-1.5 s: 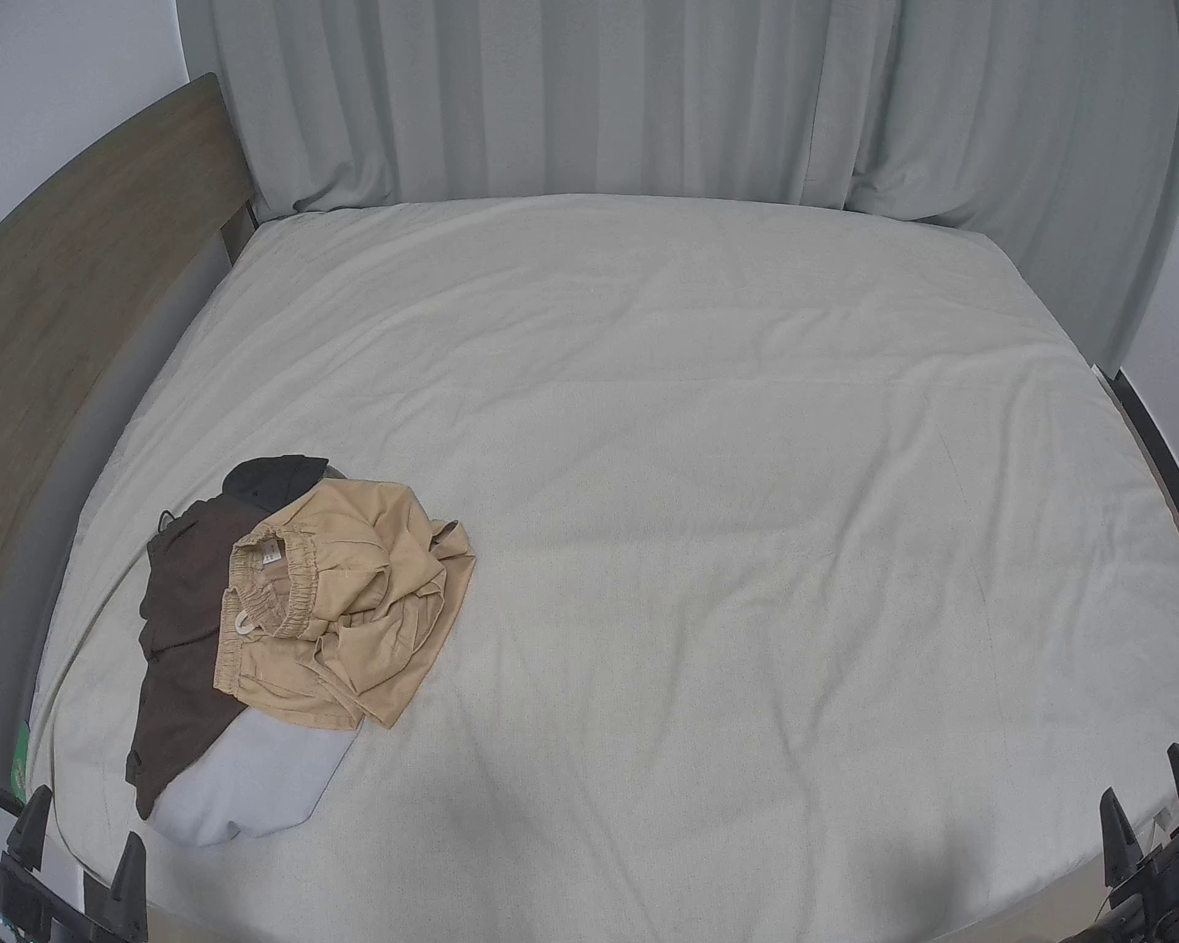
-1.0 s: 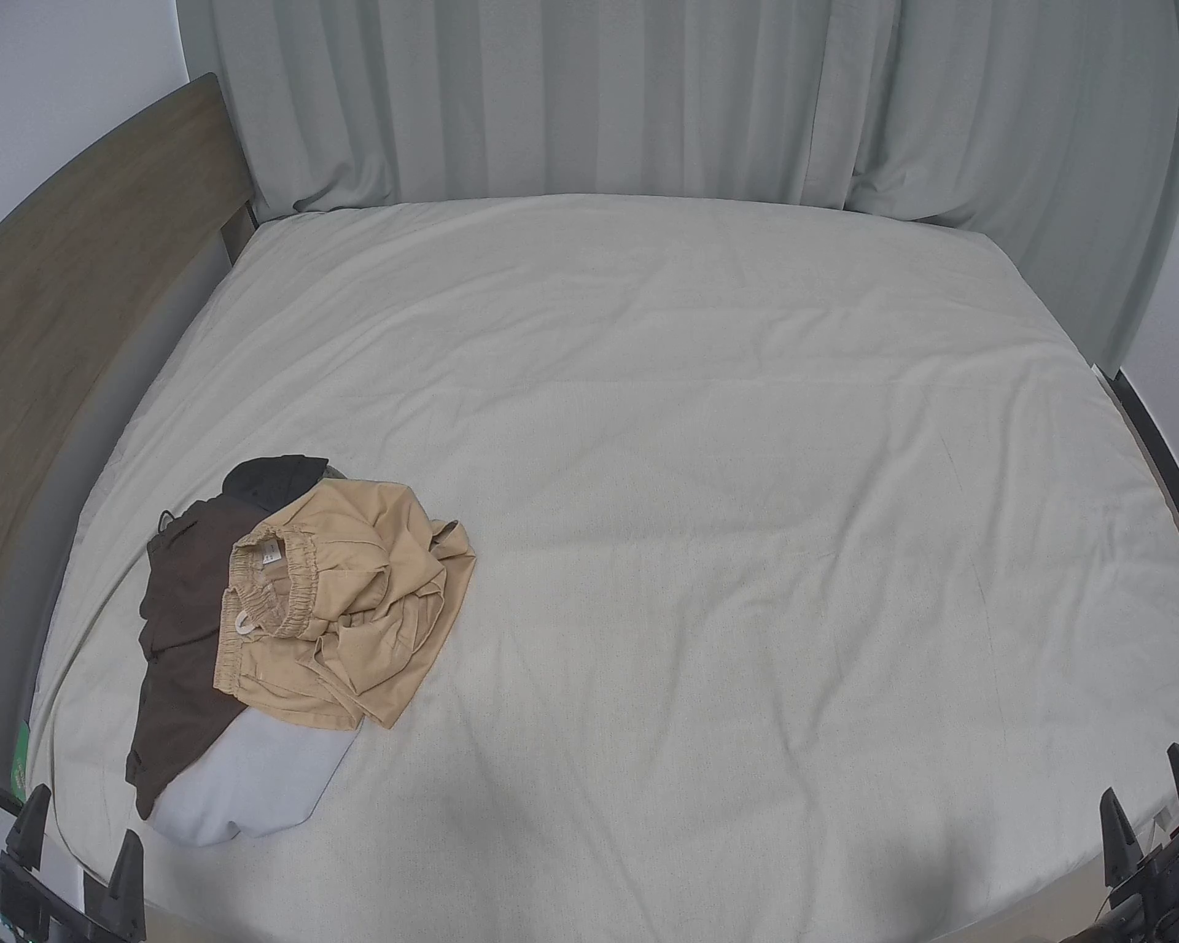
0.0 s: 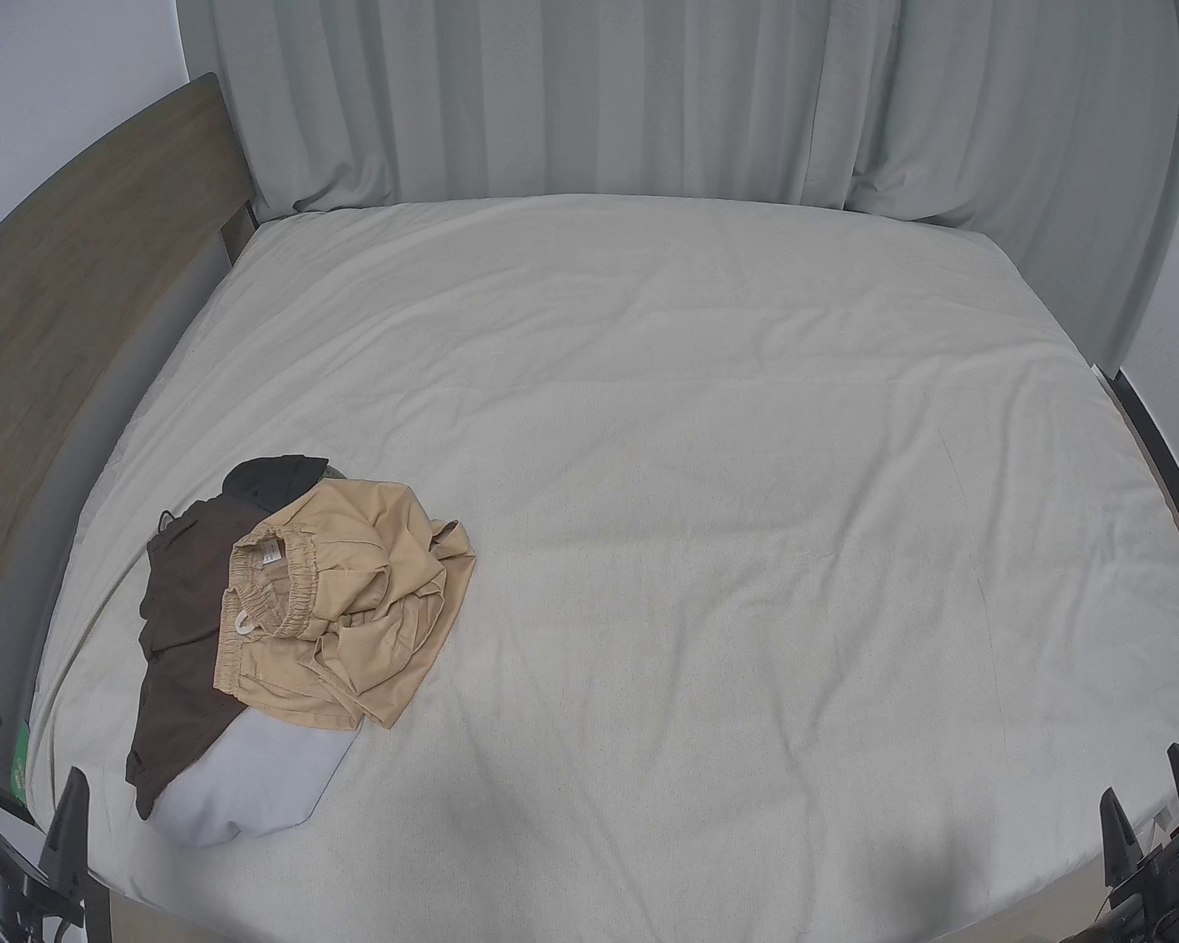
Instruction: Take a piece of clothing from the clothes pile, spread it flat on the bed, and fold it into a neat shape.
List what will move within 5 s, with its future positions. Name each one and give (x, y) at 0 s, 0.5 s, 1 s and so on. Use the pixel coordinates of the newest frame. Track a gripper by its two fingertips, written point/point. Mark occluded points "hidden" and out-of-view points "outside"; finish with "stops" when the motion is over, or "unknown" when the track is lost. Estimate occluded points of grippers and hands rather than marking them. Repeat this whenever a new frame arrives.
robot's left gripper: outside/(78, 770) (33, 698)/(110, 758) (47, 654)/(109, 701) (87, 615)/(142, 633) (150, 608)/(213, 626) (187, 614)/(251, 632) (206, 583)/(267, 590) (223, 585)/(281, 585) (245, 577)/(301, 573) (273, 578)/(329, 570) (296, 568)/(353, 560)

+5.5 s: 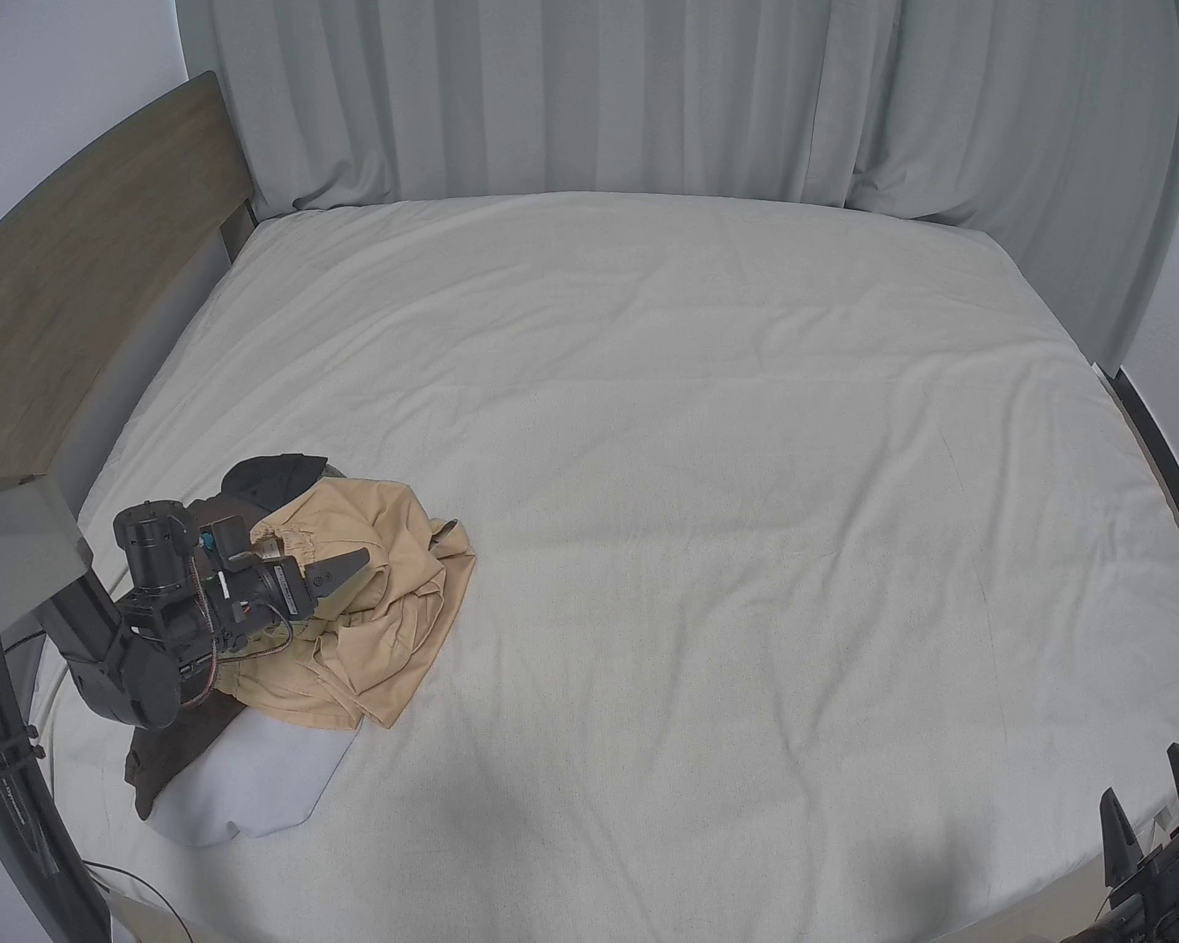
tan drawstring shorts: (343, 602) (343, 602) (343, 602) (345, 600) (349, 600) (354, 600) (363, 599) (374, 595) (402, 589) (421, 567) (448, 549)
robot's left gripper: (310, 564)/(367, 558) (323, 566)/(357, 563) (336, 564)/(339, 564) (322, 561)/(325, 561) (341, 552)/(344, 552) (334, 541)/(336, 540) (326, 508)/(329, 505) (338, 481)/(340, 477) (326, 426)/(327, 420) (314, 339)/(313, 331) (304, 308)/(303, 300)

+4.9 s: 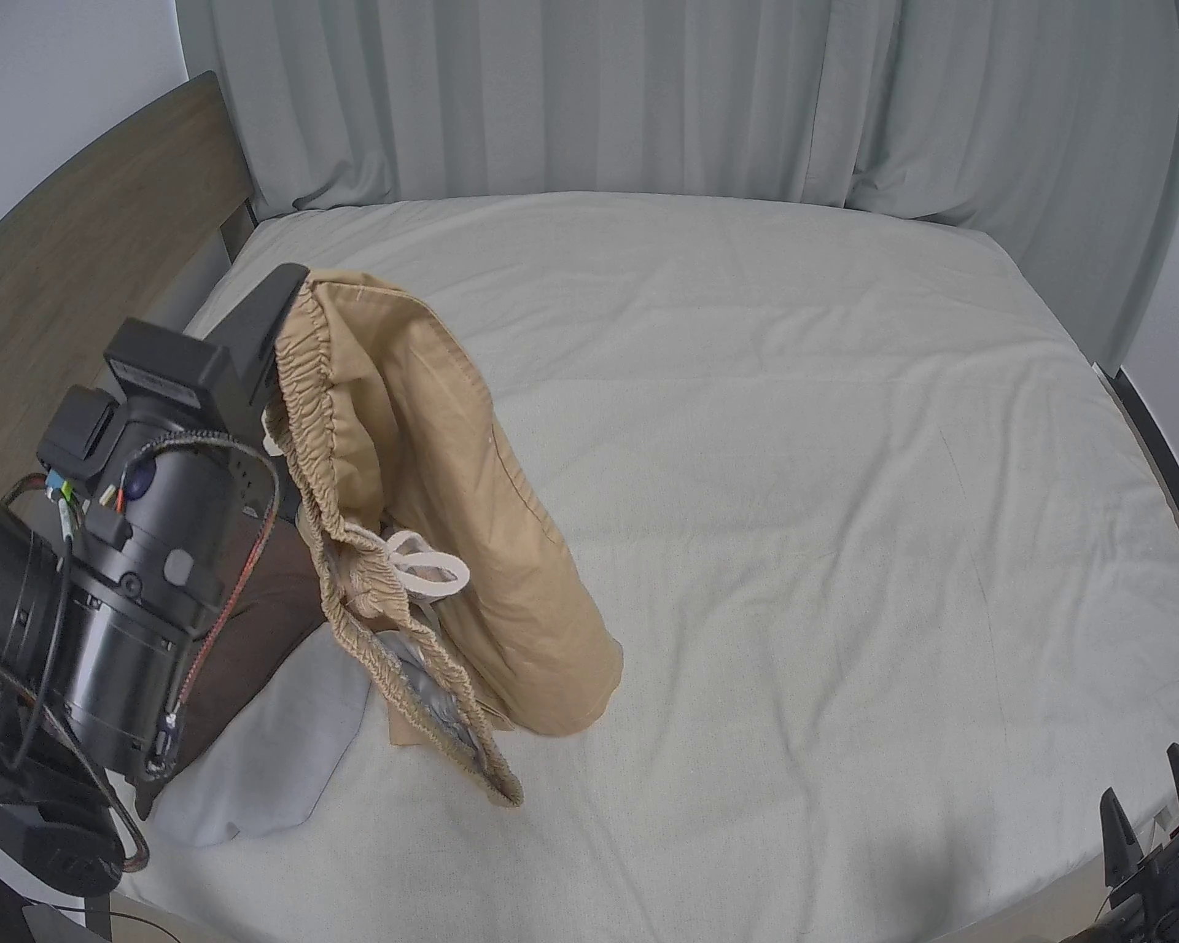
tan drawstring shorts: (442, 536) (471, 602) (559, 626) (753, 653) (856, 691) (724, 693) (687, 706) (671, 702) (656, 698) stops
robot's left gripper: (297, 286)/(296, 278) (379, 449)/(380, 443) (645, 573)/(650, 570) (992, 571)/(999, 569) (898, 297)/(902, 288) (658, 568)/(663, 565) (510, 553)/(513, 551) (439, 535)/(442, 533) (416, 551)/(420, 549) (420, 559)/(423, 558) (422, 569)/(426, 568)

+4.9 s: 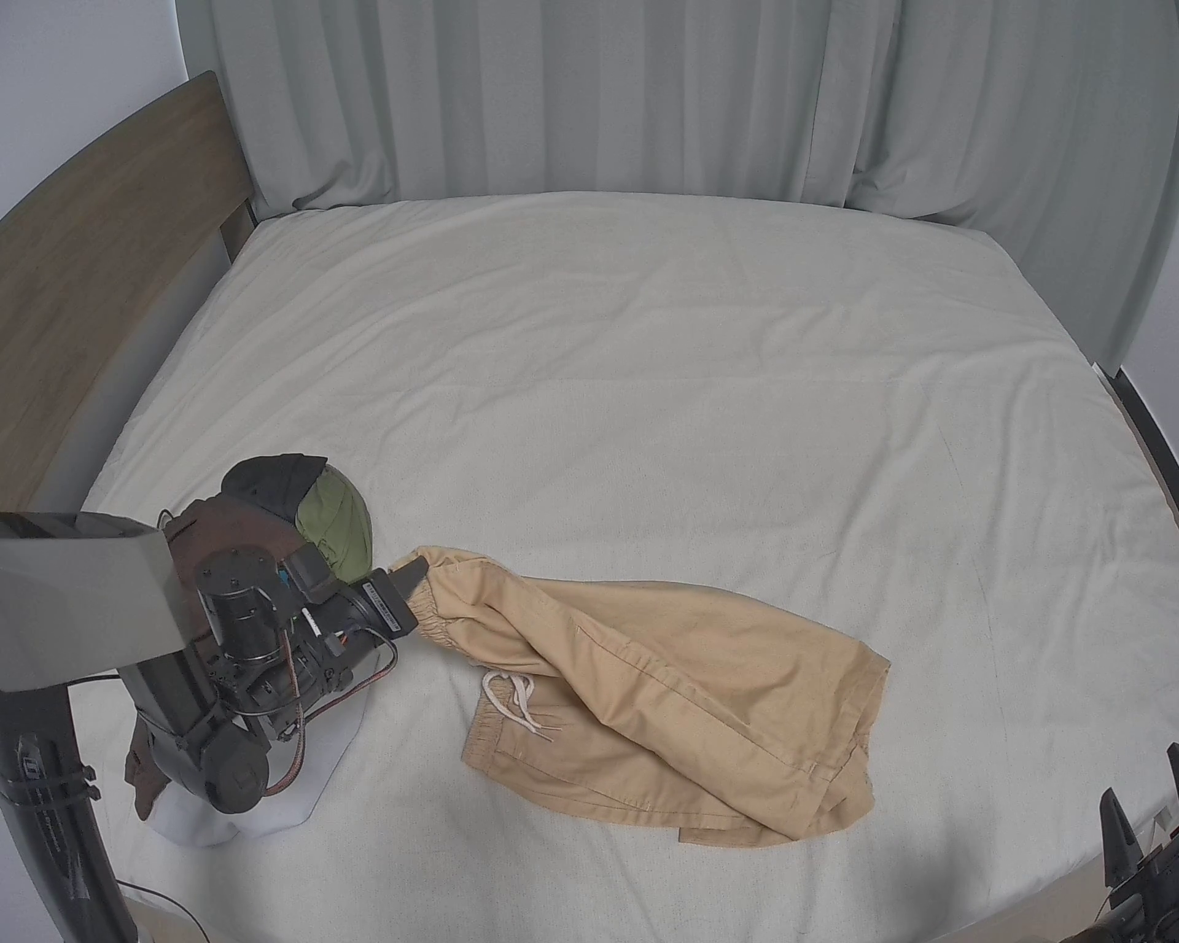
robot's right gripper: (1109, 790)/(1172, 746) (1113, 787)/(1177, 737) (1165, 702)/outside (1104, 724)/(1157, 653) (1029, 786)/(1078, 700) (985, 785)/(1019, 690) (922, 696)/(953, 655) (859, 736)/(901, 700) (836, 775)/(887, 746) (820, 785)/(873, 762) (806, 794)/(859, 777)

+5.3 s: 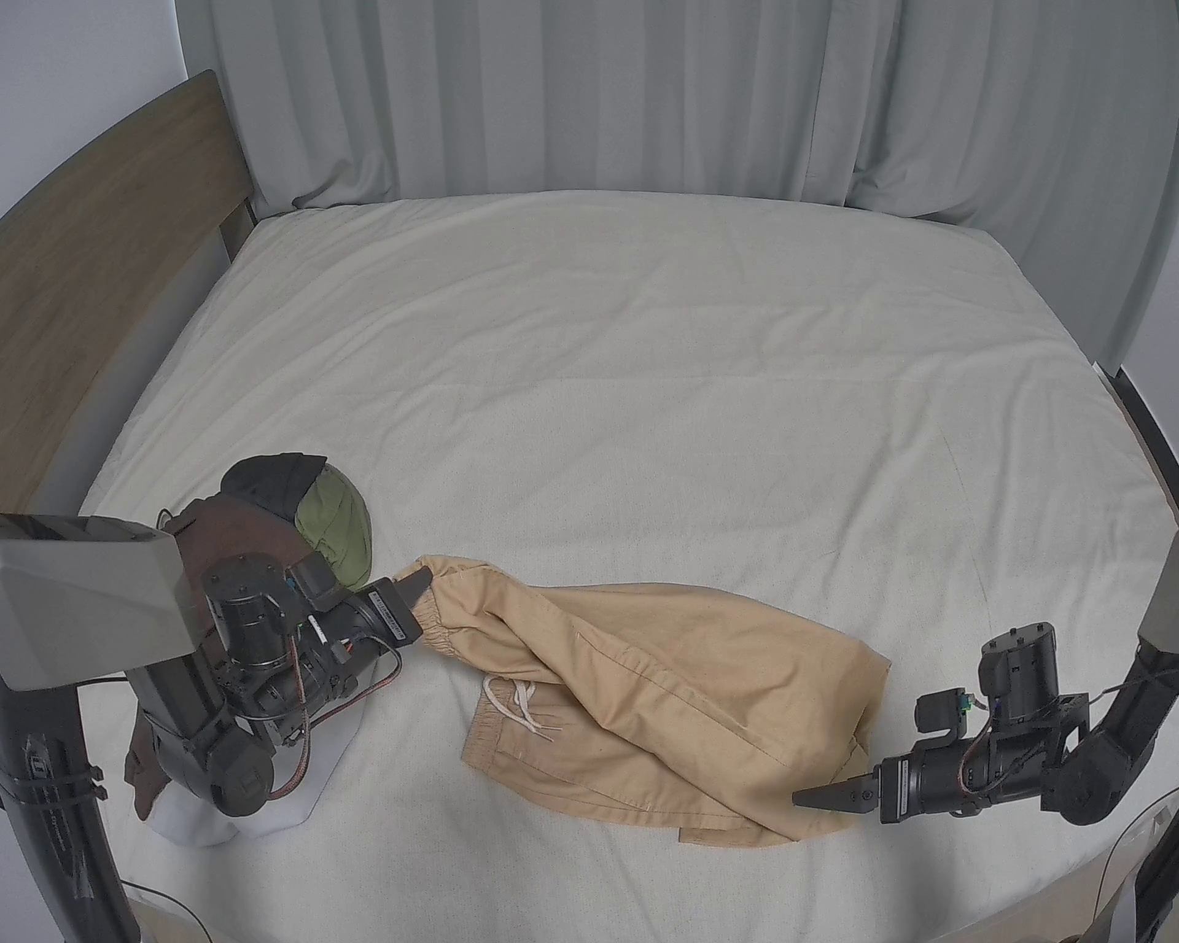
robot's left gripper: (426, 577)/(429, 576) (426, 577)/(429, 575) (426, 578)/(429, 576) (426, 579)/(430, 578) (427, 579)/(430, 578) (426, 578)/(430, 577) (426, 573)/(429, 572) (425, 567)/(429, 565) (421, 558)/(425, 557) (417, 549)/(421, 548) (416, 545)/(419, 543)
robot's right gripper: (795, 793)/(849, 779) (784, 779)/(836, 768) (778, 776)/(828, 763) (775, 778)/(825, 764) (770, 779)/(820, 764) (797, 759)/(799, 758) (809, 702)/(811, 702) (810, 684)/(812, 684) (811, 671)/(813, 670) (811, 666)/(813, 666) (811, 656)/(813, 656)

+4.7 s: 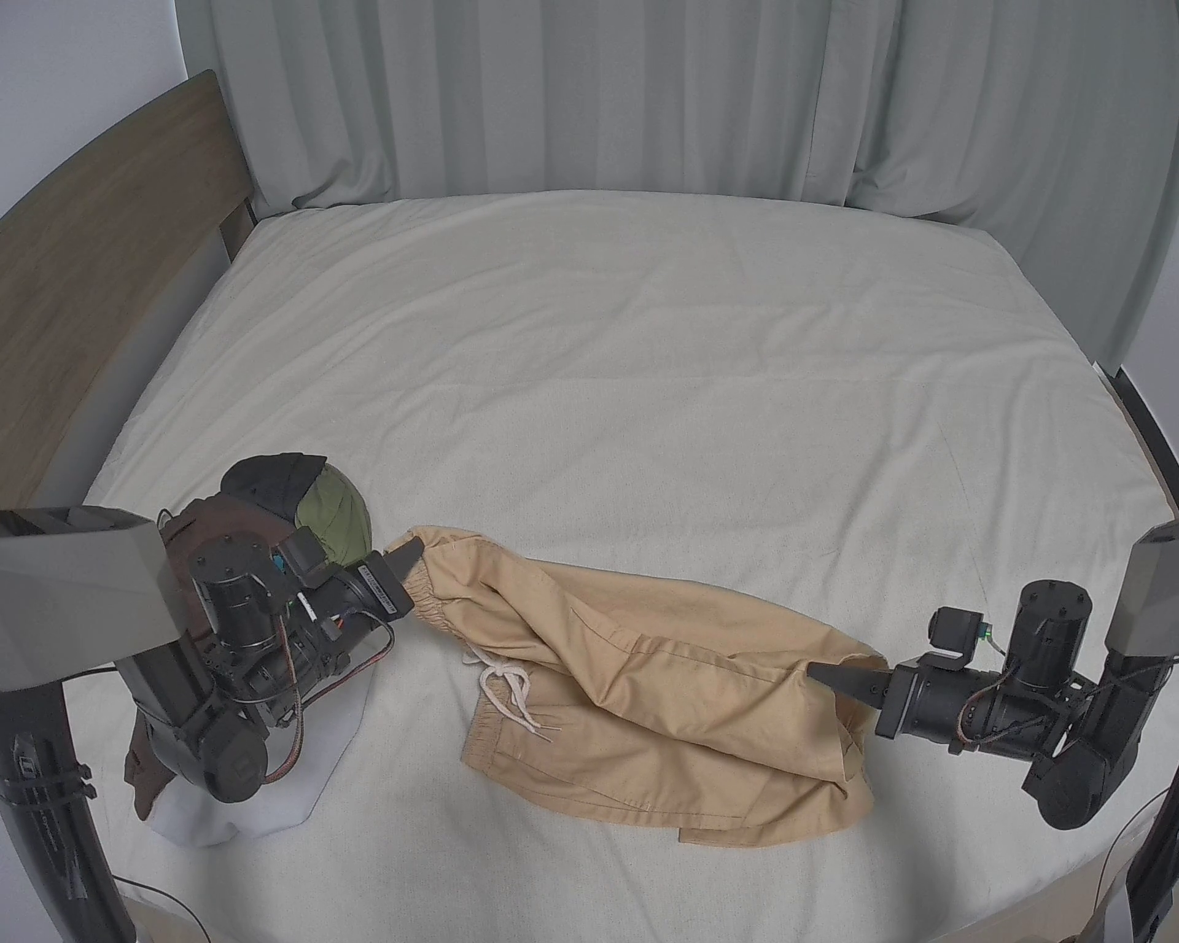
tan drawstring shorts: (647, 693) (643, 689) (639, 685) (635, 677) (632, 666) (631, 657) (626, 649) (619, 638) stops
robot's left gripper: (417, 548)/(420, 546) (416, 543)/(419, 542) (409, 536)/(413, 534) (387, 519)/(390, 518) (378, 510)/(382, 509) (382, 495)/(385, 494) (355, 508)/(358, 508) (346, 489)/(350, 489) stops
robot's right gripper: (811, 665)/(813, 665) (813, 649)/(815, 649) (813, 640)/(815, 640) (820, 610)/(822, 610) (834, 570)/(836, 571) (849, 538)/(851, 538) (862, 516)/(864, 516) (877, 502)/(879, 502) (886, 496)/(887, 496) (900, 493)/(902, 493) (909, 491)/(910, 491)

